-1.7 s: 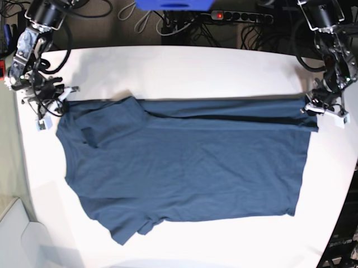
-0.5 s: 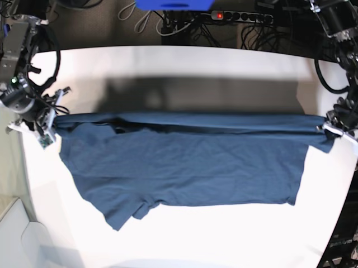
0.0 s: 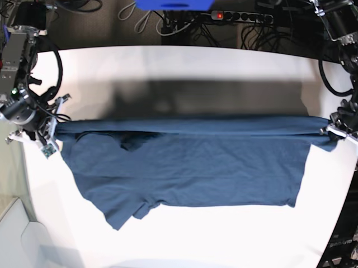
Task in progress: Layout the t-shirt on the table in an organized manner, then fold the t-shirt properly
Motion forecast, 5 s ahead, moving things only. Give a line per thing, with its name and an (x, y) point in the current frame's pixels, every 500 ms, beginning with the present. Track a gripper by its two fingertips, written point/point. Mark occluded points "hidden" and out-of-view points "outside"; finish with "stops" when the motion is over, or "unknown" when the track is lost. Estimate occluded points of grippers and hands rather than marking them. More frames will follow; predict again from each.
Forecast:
dark blue t-shirt: (182, 162) (182, 150) (184, 134) (185, 125) stops
robot's left gripper: (333, 139)/(332, 139) (335, 126)/(335, 126) (330, 90)/(330, 91) (325, 80)/(322, 81) (334, 87)/(321, 90) (352, 151)/(340, 159) (331, 183)/(318, 188) (331, 174)/(318, 179) stops
robot's right gripper: (53, 133)/(52, 134) (48, 119)/(46, 120) (66, 71)/(64, 72) (70, 64)/(65, 67) (58, 71)/(41, 78) (48, 151)/(32, 154) (95, 182)/(81, 185) (95, 179)/(82, 181) (97, 172)/(84, 173) (93, 177)/(80, 177) (89, 173)/(76, 173)

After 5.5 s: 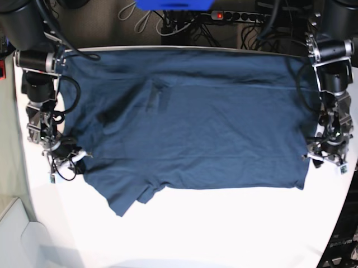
dark blue t-shirt: (185, 123) (185, 123) (185, 123) (185, 123) (186, 123) (187, 120) (188, 111) (190, 100) (194, 94) stops
robot's left gripper: (328, 163)/(315, 168) (316, 169)/(302, 173) (306, 172)/(293, 174) (298, 172)/(298, 172) (295, 181)/(294, 181) (312, 176)/(311, 176) (316, 168)/(315, 168) (312, 142)/(311, 142) (330, 142)/(329, 143) (326, 126)/(326, 127) (322, 122)/(321, 123)
robot's right gripper: (83, 171)/(82, 171) (83, 171)/(83, 171) (83, 171)/(83, 171) (84, 172)/(83, 172) (78, 177)/(78, 178) (81, 166)/(80, 166) (63, 148)/(62, 149) (62, 133)/(61, 133) (56, 128)/(55, 129) (64, 118)/(62, 119) (87, 145)/(71, 151)

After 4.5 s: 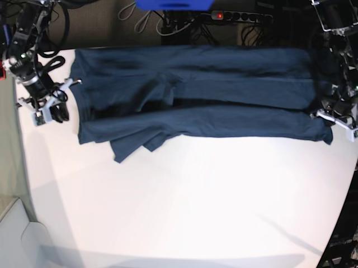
dark blue t-shirt: (195, 93) (195, 93) (195, 93) (196, 93) (196, 94) (197, 95) (198, 90) (198, 85) (198, 82) (194, 85) (189, 96)
robot's left gripper: (326, 125)/(326, 126) (322, 122)/(321, 123) (322, 122)/(321, 123) (322, 123)/(321, 123) (322, 123)/(321, 123) (329, 131)/(329, 131) (337, 123)/(336, 123) (347, 115)/(346, 116) (337, 93)/(336, 93) (321, 100)/(321, 100) (318, 118)/(317, 118)
robot's right gripper: (67, 120)/(63, 121) (88, 144)/(72, 151) (93, 139)/(78, 144) (103, 132)/(88, 138) (94, 135)/(93, 135) (87, 129)/(86, 130) (85, 119)/(84, 120) (85, 115)/(84, 116) (86, 104)/(84, 104) (94, 97)/(93, 97) (76, 118)/(75, 119)

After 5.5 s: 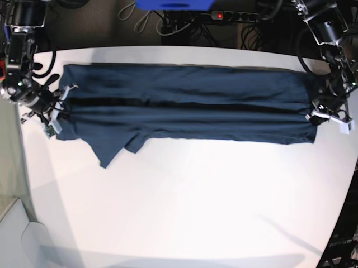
dark blue t-shirt: (185, 105) (186, 101) (186, 100) (186, 100) (186, 100) (186, 100) (187, 99) stops
robot's right gripper: (68, 119)/(67, 119) (75, 107)/(71, 109) (49, 118)/(28, 127) (107, 151)/(86, 161) (108, 152)/(89, 158) (106, 150)/(105, 150) (97, 150)/(96, 151) (90, 121)/(89, 121) (77, 110)/(76, 110) (82, 126)/(79, 128) (99, 120)/(96, 121)

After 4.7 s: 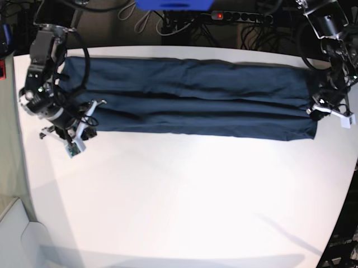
dark blue t-shirt: (187, 98) (189, 97) (190, 95) (190, 94) (190, 93) (190, 94) (189, 95) (191, 100) (171, 98) (160, 98) (157, 98)
robot's left gripper: (312, 114)/(311, 114) (312, 114)/(312, 114) (314, 109)/(299, 113) (328, 100)/(312, 104) (322, 99)/(306, 103) (319, 100)/(304, 105) (303, 105)/(302, 106) (314, 127)/(312, 127) (265, 123)/(263, 124) (188, 114)/(186, 113) (175, 128)/(173, 127)
robot's right gripper: (96, 133)/(89, 136) (99, 118)/(95, 119) (101, 120)/(93, 122) stops

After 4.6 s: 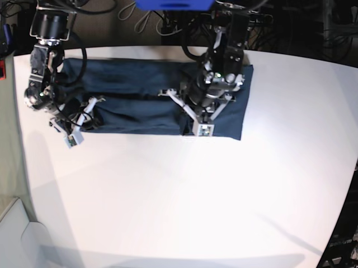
dark blue t-shirt: (159, 98) (156, 98) (153, 98) (153, 98) (153, 98) (153, 98) (153, 97) (153, 97) (150, 97) (147, 97) (143, 98)
robot's left gripper: (185, 111)/(183, 111) (174, 127)/(172, 127) (160, 120)/(158, 120) (167, 118)/(151, 114) (189, 135)/(187, 134) (146, 86)/(146, 86) (176, 116)/(176, 116) (142, 128)/(142, 128) (246, 151)/(246, 151) (248, 138)/(248, 138) (213, 126)/(213, 126)
robot's right gripper: (101, 121)/(93, 124) (101, 121)/(93, 124) (101, 121)/(93, 124) (101, 121)/(93, 124) (101, 121)/(93, 124) (101, 121)/(93, 124) (101, 121)/(92, 124) (101, 121)/(93, 124) (100, 118)/(80, 127) (84, 125)/(61, 133) (72, 113)/(49, 118)

